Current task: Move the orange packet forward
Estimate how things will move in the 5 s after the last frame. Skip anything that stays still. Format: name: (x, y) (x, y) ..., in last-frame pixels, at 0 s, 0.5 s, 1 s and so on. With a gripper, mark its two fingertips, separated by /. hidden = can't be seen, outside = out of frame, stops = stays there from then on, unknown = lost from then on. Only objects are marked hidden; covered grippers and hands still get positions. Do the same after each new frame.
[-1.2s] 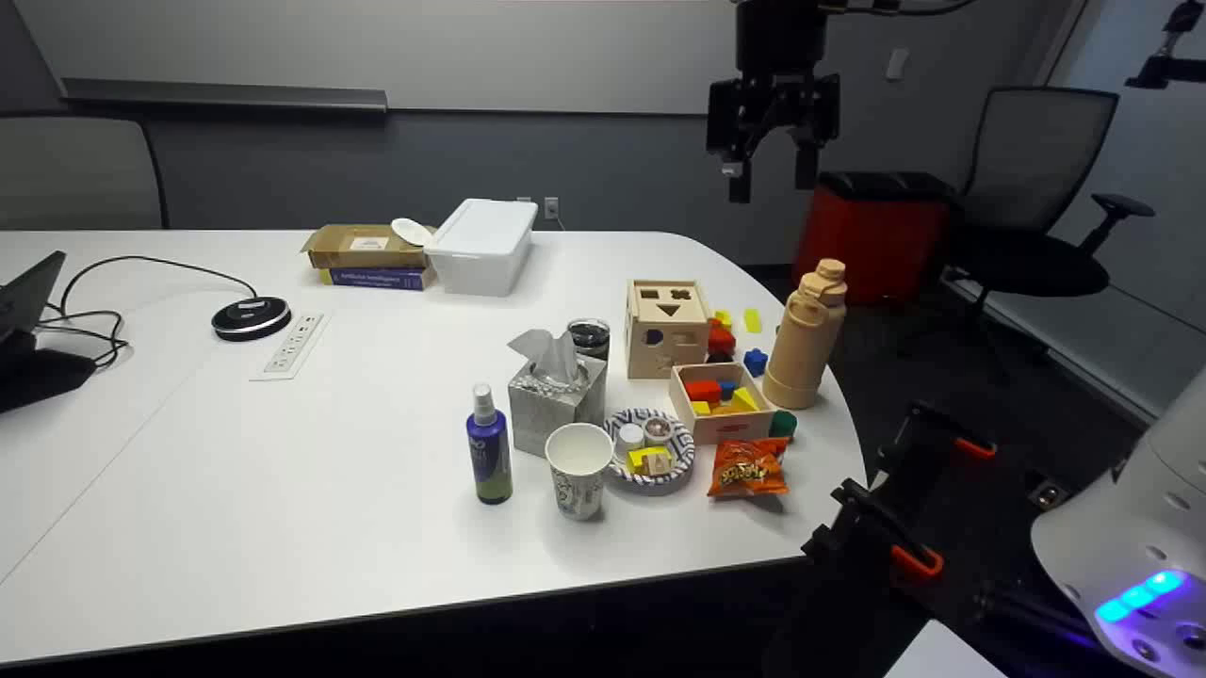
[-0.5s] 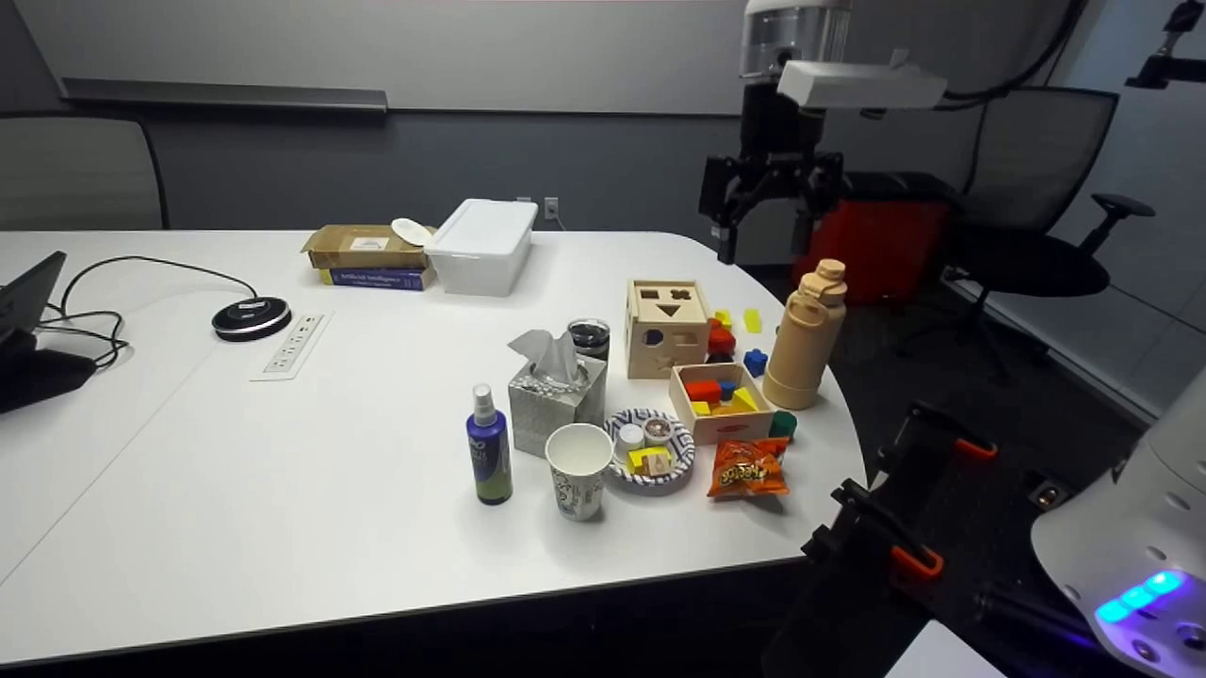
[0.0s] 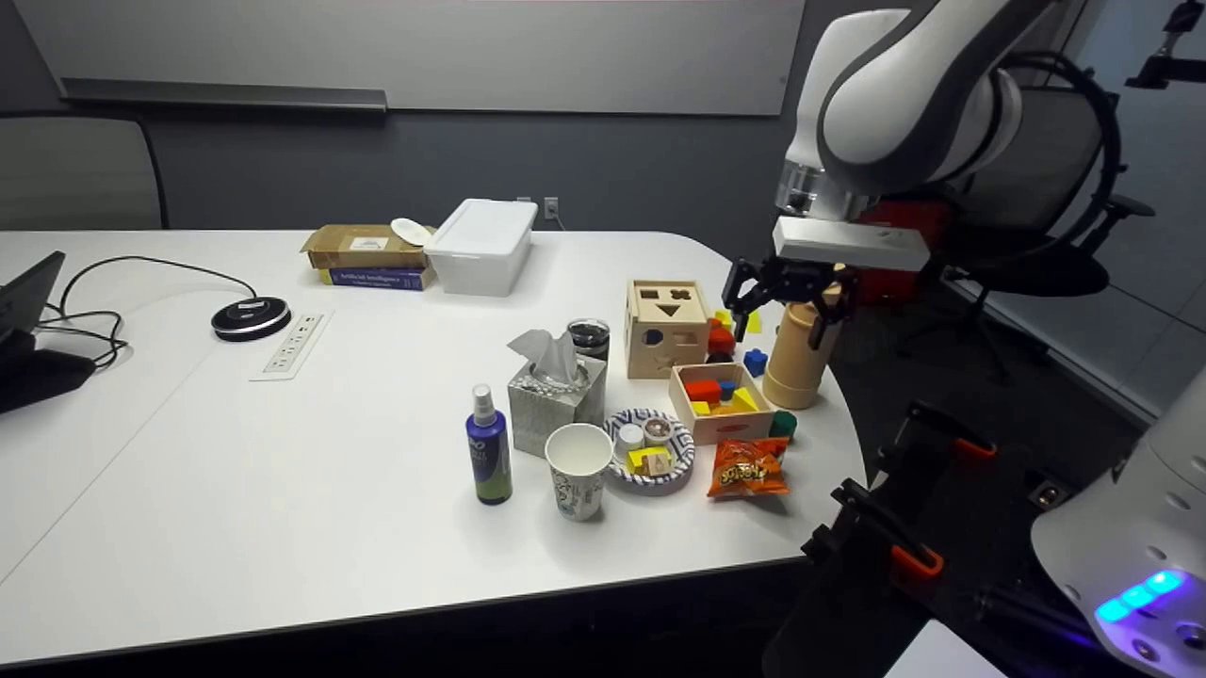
orange snack packet: (750, 467) (750, 467) (748, 469) (742, 469) (736, 456) (720, 370) (684, 279) (633, 250) (600, 280) (574, 296) (565, 317)
gripper: (809, 344)/(741, 337) (803, 431)/(739, 420) (784, 475)/(723, 463) (763, 482)/(727, 474) (746, 469)/(739, 468) (746, 400)/(746, 400) (689, 286)/(689, 286) (632, 249)/(632, 249) (608, 305)/(608, 305) (579, 308)/(579, 308) (576, 331)/(576, 331)

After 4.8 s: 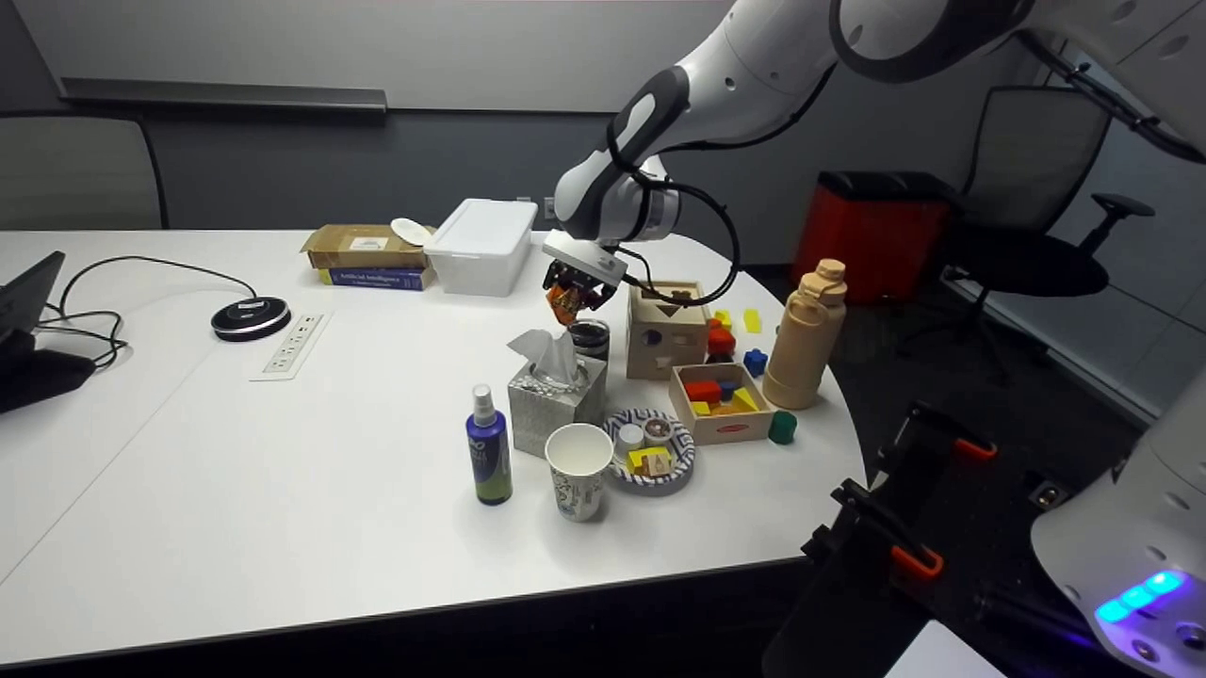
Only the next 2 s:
orange snack packet: (565, 301) (564, 340) (563, 350) stops
gripper: (573, 313)/(573, 313) (579, 357)/(579, 357) (588, 343)/(569, 336) (598, 315)/(557, 302) (607, 280)/(556, 273)

